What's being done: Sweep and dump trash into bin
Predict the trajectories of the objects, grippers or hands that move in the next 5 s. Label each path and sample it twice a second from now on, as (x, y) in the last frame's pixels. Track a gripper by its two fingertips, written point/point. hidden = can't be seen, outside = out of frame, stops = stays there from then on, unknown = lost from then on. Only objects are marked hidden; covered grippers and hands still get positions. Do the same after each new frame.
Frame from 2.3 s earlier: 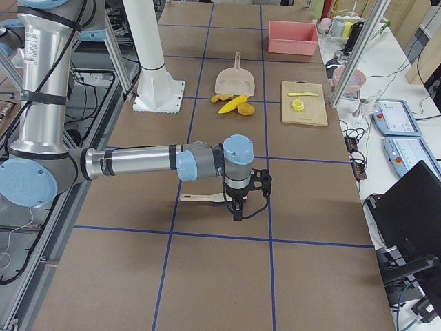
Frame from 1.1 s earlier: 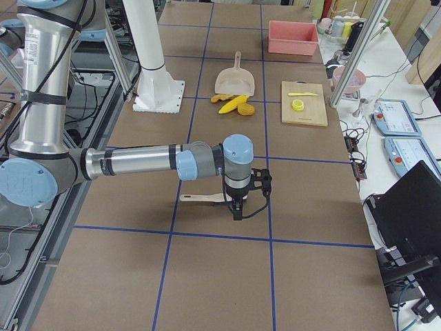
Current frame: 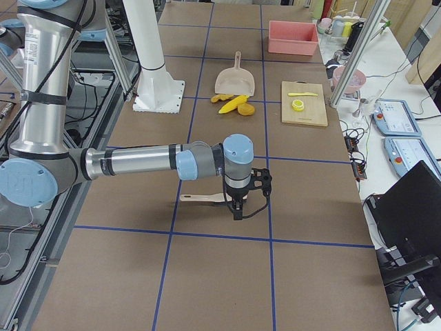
robot's left gripper: outside (252, 6)/(245, 10) (258, 18)/(248, 20) (257, 28)/(244, 29) (250, 42)/(236, 41) (250, 50)/(235, 50) (248, 52)/(234, 52) (247, 54)/(233, 54) (247, 55)/(233, 55) (249, 59)/(236, 60) (248, 64)/(234, 64)
robot's right gripper: (236, 195)/(237, 217) (237, 193)/(238, 215) (236, 188)/(238, 209) (232, 181)/(235, 202) (225, 177)/(229, 196) (212, 176)/(214, 196) (204, 180)/(206, 199) (200, 185)/(201, 204) (197, 186)/(197, 204) (197, 187)/(196, 206) (195, 187)/(194, 206)

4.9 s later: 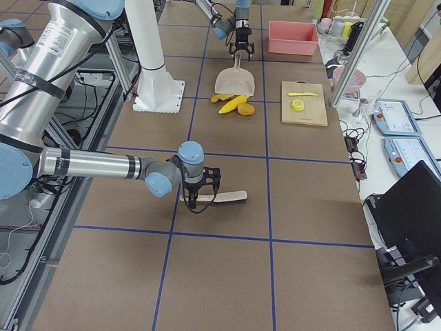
beige hand brush with black bristles: (214, 198) (214, 198) (214, 198) (215, 190) (220, 162) (224, 133) (224, 118) (219, 113) (217, 107) (217, 101) (218, 95)
yellow toy corn cob: (233, 104) (233, 104) (233, 104) (233, 104) (233, 104) (233, 104) (233, 104) (234, 104) (235, 102) (235, 98) (234, 91)
robot's left gripper: (248, 64)/(234, 64) (246, 65)/(232, 65) (244, 67)/(231, 67) (242, 69)/(229, 69) (239, 73)/(225, 72) stops
robot's right gripper: (195, 187)/(194, 206) (193, 188)/(192, 207) (190, 197)/(190, 204) (189, 192)/(189, 197) (197, 156)/(197, 161) (202, 128)/(202, 132) (200, 111)/(201, 114) (198, 111)/(198, 114) (195, 106)/(195, 109) (197, 98)/(197, 102) (198, 92)/(198, 95)

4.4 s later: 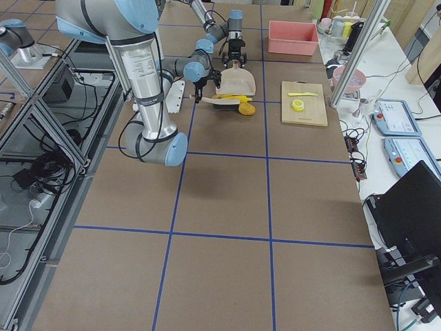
beige hand brush with black bristles: (216, 103) (218, 97) (219, 91) (222, 85) (227, 81) (233, 87) (239, 97) (245, 108) (244, 109) (239, 104) (234, 99)
yellow toy corn cob: (236, 99) (235, 93) (234, 87) stops
tan toy ginger root: (223, 97) (221, 94) (220, 91) (219, 89) (220, 84) stops
robot's right gripper: (196, 100)/(196, 103) (198, 93)/(198, 97) (199, 88)/(200, 91) (200, 82)/(201, 85) (205, 76)/(205, 80) (213, 76)/(214, 80) (224, 88)/(224, 92) (229, 106)/(230, 109) (221, 110)/(222, 113) (215, 104)/(216, 107) (212, 95)/(213, 99)

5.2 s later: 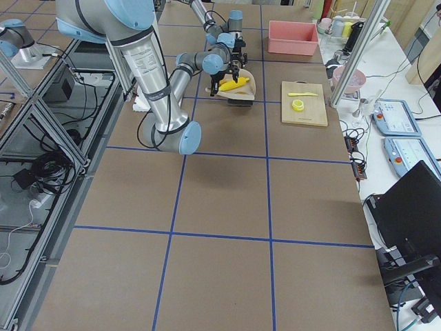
beige hand brush with black bristles: (232, 97) (233, 92) (234, 88) (238, 91) (244, 101) (251, 112) (256, 136) (258, 167) (245, 175) (234, 180) (228, 180)
beige dustpan: (236, 79) (236, 79) (236, 79) (236, 79) (236, 79) (236, 79) (236, 79) (237, 80) (237, 78) (241, 73) (254, 63)
yellow toy corn cob: (234, 84) (234, 83) (234, 82) (233, 82) (233, 83) (233, 84) (233, 85) (234, 85) (234, 83) (237, 78) (249, 67)
tan toy ginger root: (221, 84) (222, 85) (222, 86) (222, 87) (222, 86) (221, 86) (221, 86) (222, 87) (221, 85) (224, 81) (238, 72)
orange-brown toy potato: hidden hidden (245, 84) hidden hidden hidden hidden (247, 86) (247, 83) (250, 78) (262, 65)
robot's left gripper: (241, 73)/(228, 73) (241, 73)/(228, 73) (241, 73)/(228, 73) (241, 73)/(228, 73) (241, 73)/(228, 73) (240, 74)/(229, 74) (237, 75)/(231, 75) (237, 75)/(232, 75) (237, 74)/(232, 74) (238, 69)/(233, 69) (248, 57)/(243, 58)
robot's right gripper: (212, 93)/(212, 97) (213, 91)/(213, 94) (214, 85)/(214, 88) (215, 78)/(215, 81) (220, 80)/(220, 83) (225, 97)/(226, 101) (234, 134)/(234, 138) (233, 165)/(233, 170) (218, 175)/(218, 180) (207, 174)/(207, 179) (202, 173)/(201, 179)

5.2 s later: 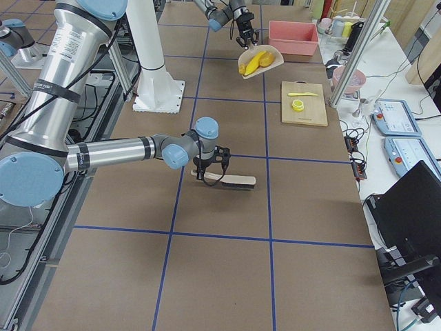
beige dustpan: (259, 59) (274, 49) (288, 35) (295, 22) (296, 14) (291, 17) (287, 20) (286, 18) stops
yellow toy corn cob: (254, 63) (271, 52) (287, 37) hidden hidden hidden hidden (289, 39) stops
tan toy ginger root: (243, 68) (264, 57) (283, 41) hidden hidden hidden hidden hidden hidden hidden hidden
orange-brown toy potato: (267, 59) (281, 48) (295, 32) hidden hidden hidden hidden hidden hidden hidden (279, 34)
robot's left gripper: (255, 53)/(250, 55) (264, 47)/(260, 49) (276, 33)/(273, 36) (280, 25)/(279, 27) (280, 18)/(281, 18) (274, 21)/(277, 19) (272, 23)/(275, 20) (273, 18)/(277, 14) (273, 17)/(277, 13) (271, 19)/(273, 17) (269, 22)/(269, 21)
robot's right gripper: (201, 174)/(200, 179) (198, 175)/(197, 180) (196, 176)/(196, 181) (195, 176)/(195, 181) (195, 173)/(194, 184) (197, 169)/(195, 184) (207, 180)/(206, 199) (216, 202)/(214, 223) (212, 215)/(210, 239) (217, 215)/(214, 238) (222, 210)/(218, 234)

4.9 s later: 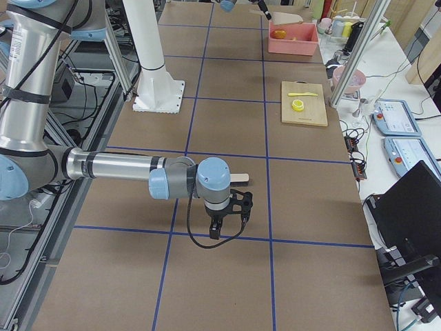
beige dustpan: (283, 17) (283, 20) (277, 26) (259, 43) (239, 62) (234, 68) (232, 71) (234, 73) (237, 74) stops
robot's left gripper: (269, 22)/(269, 21) (269, 22)/(266, 23) (266, 25)/(262, 27) (255, 38)/(250, 40) (237, 57)/(232, 57) (233, 62)/(227, 61) (237, 63)/(232, 63) (240, 65)/(235, 64) (241, 68)/(236, 68) stops

